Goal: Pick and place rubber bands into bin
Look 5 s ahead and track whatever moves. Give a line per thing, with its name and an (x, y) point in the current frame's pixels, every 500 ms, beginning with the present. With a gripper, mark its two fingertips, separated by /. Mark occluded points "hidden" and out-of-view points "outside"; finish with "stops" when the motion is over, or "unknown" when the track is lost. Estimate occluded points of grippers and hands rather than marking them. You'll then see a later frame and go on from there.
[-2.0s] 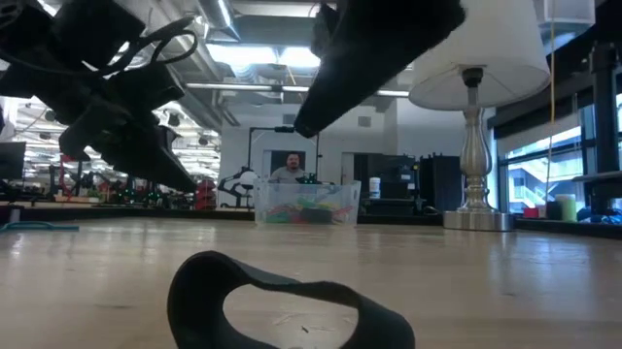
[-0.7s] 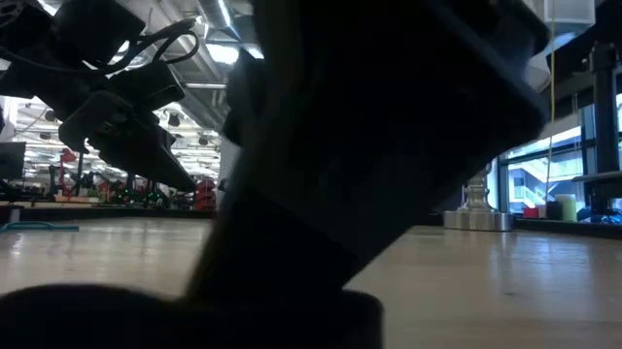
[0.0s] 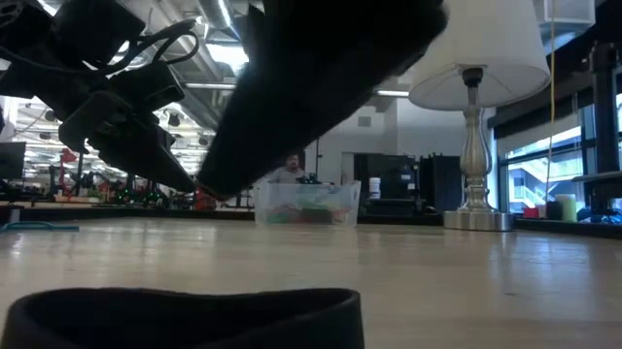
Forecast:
wide black rubber band: (185, 323) (183, 323) (220, 319) (381, 284) (391, 209) (313, 141) (305, 156) (307, 185) (312, 196) stops
robot's right gripper: (218, 193)/(218, 196) (55, 241)/(119, 256) outside (372, 316)/(370, 315) (383, 218)/(382, 218) (302, 140)/(302, 140) (298, 153)/(298, 153) (300, 180)/(305, 180) (301, 180)/(308, 179) (311, 163)/(312, 163) (314, 155)/(314, 155)

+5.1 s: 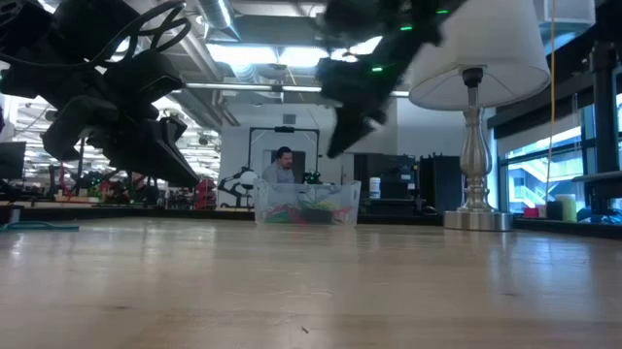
teal rubber band: (37, 227) (37, 227) (37, 227) (37, 227) (49, 225) (162, 166) (271, 144) (297, 176) (298, 198) stops
robot's left gripper: (196, 185)/(196, 185) (194, 167)/(194, 167) (140, 152)/(132, 153) (47, 205)/(32, 212) (29, 230)/(25, 232) (159, 162)/(159, 162) (281, 121)/(281, 121) (297, 185)/(297, 186) (293, 186)/(295, 187) (274, 153)/(275, 153) (206, 164)/(206, 164)
robot's right gripper: (322, 156)/(322, 156) (412, 175)/(412, 175) (418, 174)/(418, 174) (418, 174)/(418, 174) (418, 174)/(418, 174) (417, 173)/(417, 173) (415, 171)/(415, 171) (417, 174)/(417, 174) (420, 178)/(420, 178) stops

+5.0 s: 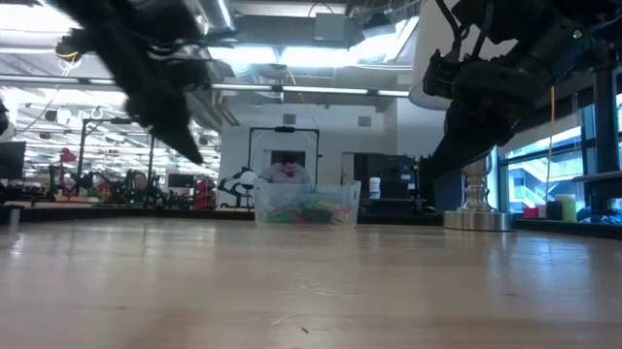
yellow rubber band: hidden hidden hidden hidden hidden hidden hidden hidden (570, 240) (470, 213) (370, 186)
robot's left gripper: (206, 164)/(206, 164) (167, 133)/(167, 133) (167, 112)/(167, 112) (173, 108)/(173, 108) (191, 119)/(191, 119) (195, 130)/(195, 130) stops
robot's right gripper: (422, 180)/(422, 180) (419, 177)/(419, 177) (455, 189)/(455, 190) outside outside outside outside outside (538, 209)/(538, 209) (356, 110)/(356, 110) (282, 102)/(282, 102)

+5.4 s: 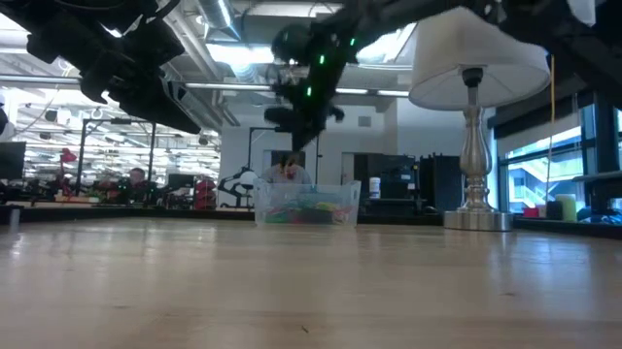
yellow rubber band: (290, 165) (290, 181) (290, 197) (290, 207) stops
robot's left gripper: (198, 132)/(198, 132) (198, 133)/(198, 133) (196, 127)/(196, 127) (175, 104)/(175, 104) (169, 92)/(169, 92) (161, 87)/(161, 87) (158, 76)/(158, 76) (160, 80)/(160, 80) stops
robot's right gripper: (294, 144)/(294, 144) (300, 165)/(305, 163) (324, 163)/(329, 160) (398, 177)/(401, 177) (421, 182)/(423, 183) (425, 180)/(426, 181) (420, 176)/(422, 177) (415, 171)/(417, 173) (436, 195)/(436, 195) (436, 178)/(436, 178) (464, 133)/(464, 133)

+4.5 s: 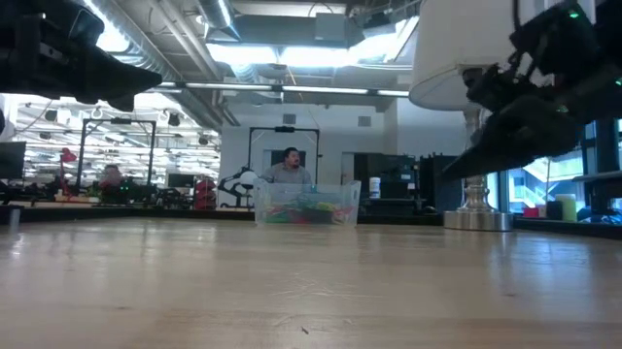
robot's left gripper: (160, 81)/(160, 81) (160, 81)/(160, 81) (160, 81)/(160, 81) (160, 81)/(160, 81) (160, 81)/(160, 81) (162, 86)/(161, 86) (163, 101)/(163, 100) stops
robot's right gripper: (436, 178)/(436, 178) (464, 133)/(464, 133) (480, 84)/(479, 84) (493, 70)/(493, 70) (503, 88)/(503, 89) (514, 81)/(514, 81) stops

